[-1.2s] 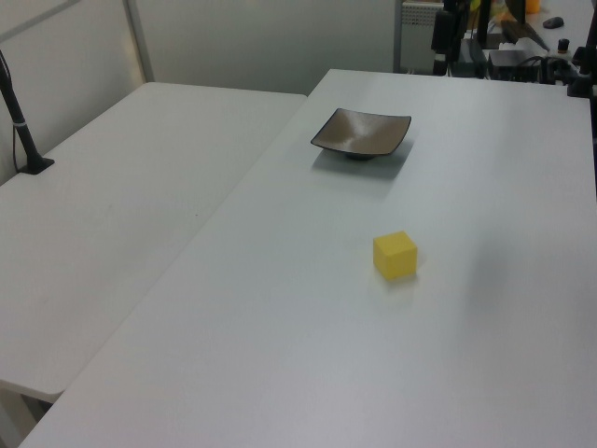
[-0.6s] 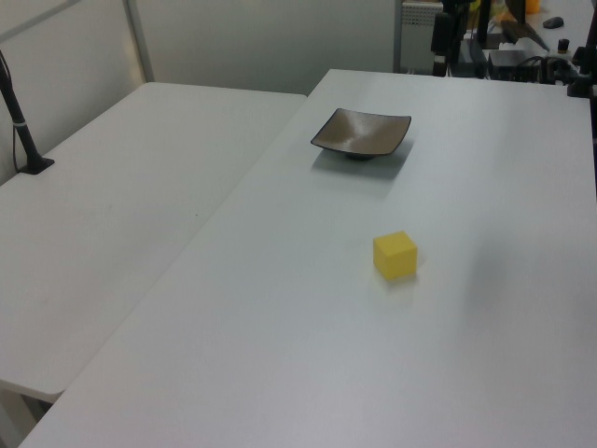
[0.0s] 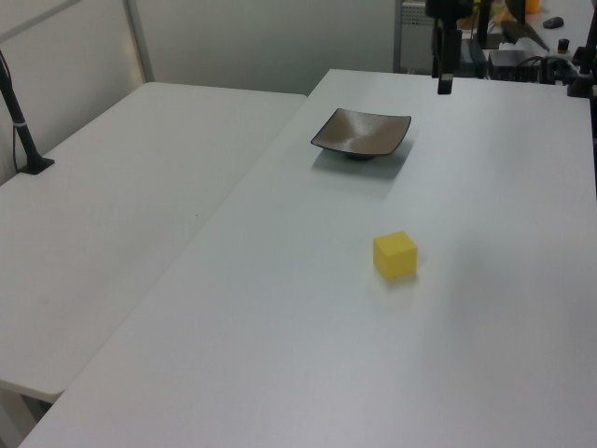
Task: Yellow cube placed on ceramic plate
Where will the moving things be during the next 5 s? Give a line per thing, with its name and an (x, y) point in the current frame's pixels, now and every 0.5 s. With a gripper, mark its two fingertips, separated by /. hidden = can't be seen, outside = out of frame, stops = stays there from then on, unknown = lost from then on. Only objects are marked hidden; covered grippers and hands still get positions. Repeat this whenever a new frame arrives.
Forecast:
yellow cube: (395, 255) (395, 255) (395, 255) (395, 255) (395, 255) (395, 255) (394, 254) (396, 236) (407, 177) (430, 106) (436, 72)
black two-finger gripper: (444, 92)/(437, 76) (438, 129)/(417, 111) (414, 174)/(395, 152) (404, 212)/(385, 187) (402, 241)/(384, 214) (401, 257)/(385, 230) (401, 264)/(387, 238) (402, 249)/(391, 227) (412, 190)/(402, 169) (433, 117)/(427, 99) (437, 83)/(435, 67)

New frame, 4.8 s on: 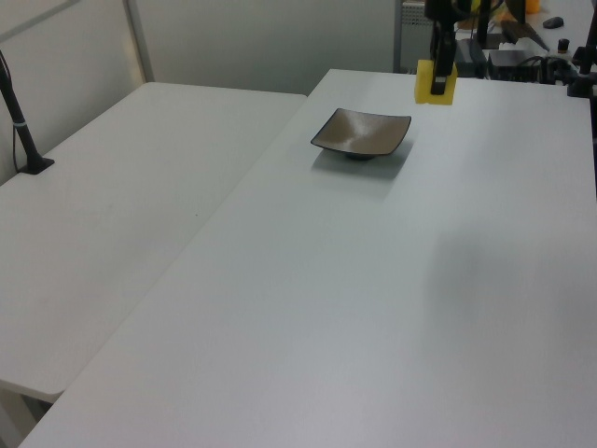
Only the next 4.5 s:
yellow cube: (436, 82) (433, 62) (399, 73) (372, 87) (361, 104) (357, 119) (358, 129) (359, 134) stops
black two-finger gripper: (437, 93)/(434, 77) (433, 72)/(432, 57) (398, 83)/(400, 69) (370, 98)/(374, 84) (358, 114)/(363, 100) (354, 127)/(359, 113) (356, 137)/(361, 122) (358, 133)/(363, 115) (382, 98)/(390, 82) (427, 68)/(438, 54)

